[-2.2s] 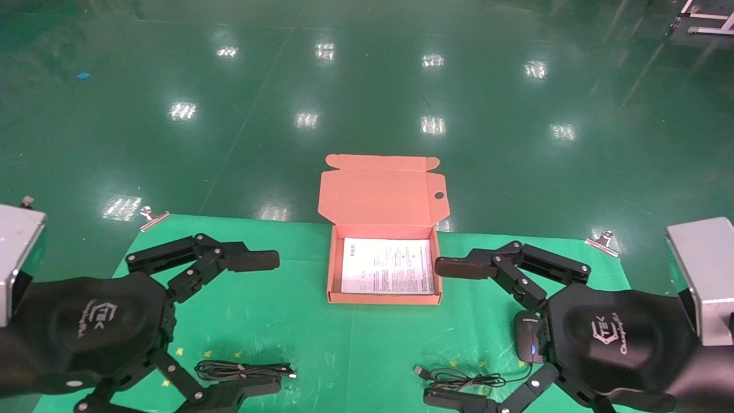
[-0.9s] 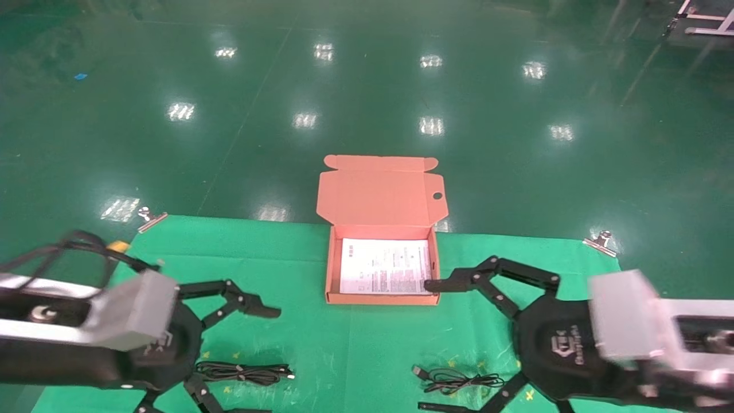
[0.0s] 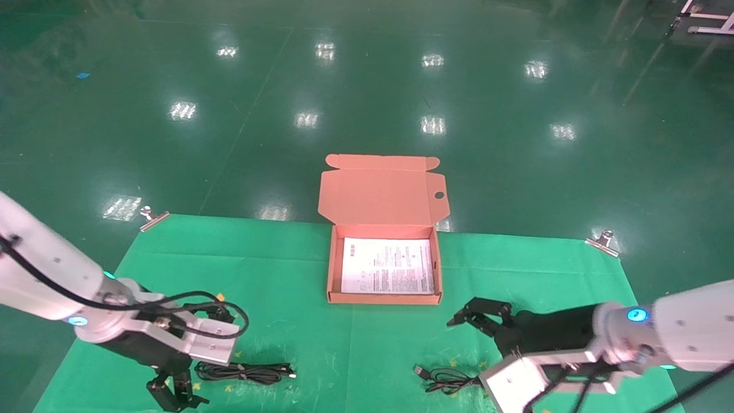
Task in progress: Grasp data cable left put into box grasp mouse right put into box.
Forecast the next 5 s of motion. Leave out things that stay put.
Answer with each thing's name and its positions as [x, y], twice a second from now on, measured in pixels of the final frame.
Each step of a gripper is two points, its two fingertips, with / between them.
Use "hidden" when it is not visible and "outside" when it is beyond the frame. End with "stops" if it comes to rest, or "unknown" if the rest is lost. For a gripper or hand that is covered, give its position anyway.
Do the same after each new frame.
black coiled data cable: [244, 372] [244, 372] [244, 372] [244, 372] [244, 372] [245, 369] [246, 362] [233, 324] [247, 221] [252, 177] [253, 151]
black wired mouse: [529, 337] [529, 337] [529, 337] [529, 337] [529, 337] [529, 337] [529, 337] [525, 318] [458, 212] [423, 177] [399, 164]
robot's left gripper: [205, 405]/[227, 351] [217, 402]/[233, 352] [229, 404]/[239, 357] [230, 392]/[237, 347] [228, 387]/[233, 345] [231, 383]/[236, 351] [235, 374]/[236, 361] [223, 336]/[224, 331] [230, 229]/[230, 225] [250, 159]/[250, 154] [235, 164]/[235, 160]
robot's right gripper: [482, 386]/[456, 337] [489, 394]/[462, 349] [487, 408]/[464, 362] [490, 400]/[468, 356] [488, 395]/[469, 354] [483, 390]/[469, 360] [478, 381]/[472, 369] [490, 326]/[489, 322] [468, 178]/[468, 175] [395, 101]/[395, 97] [381, 112]/[381, 109]

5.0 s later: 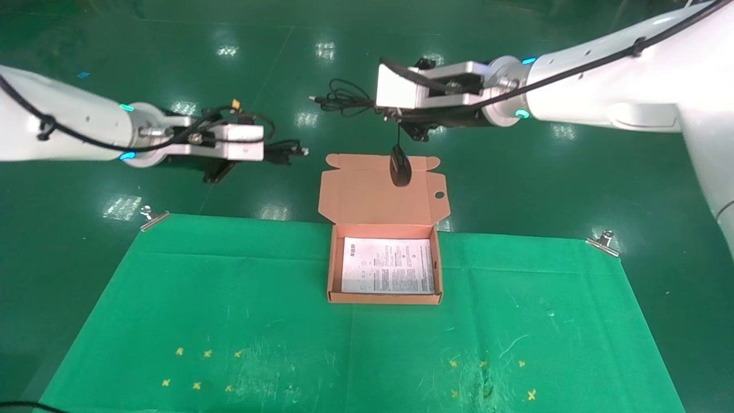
black coiled data cable: [253, 151] [208, 191] [193, 199] [192, 200] [227, 206] [293, 215] [345, 236] [365, 253] [361, 258] [356, 262] [356, 262]
black wired mouse: [399, 164] [380, 214] [353, 258] [356, 276] [366, 280] stops
robot's left gripper: [235, 164]/[235, 160] [189, 203]/[190, 199] [170, 212]/[170, 208] [169, 212]/[170, 208] [204, 217]/[204, 212] [287, 224]/[287, 220] [338, 240]/[339, 237] [357, 256]/[358, 252] [356, 258]/[358, 249] [334, 209]/[336, 186] [329, 221]/[324, 182]
robot's right gripper: [381, 112]/[381, 109] [363, 167]/[363, 164] [342, 210]/[342, 207] [370, 244]/[370, 242] [385, 251]/[386, 246] [448, 241]/[453, 225] [504, 244]/[515, 212] [512, 254]/[525, 213] [512, 250]/[526, 209] [525, 200]/[542, 155] [503, 218]/[520, 173]

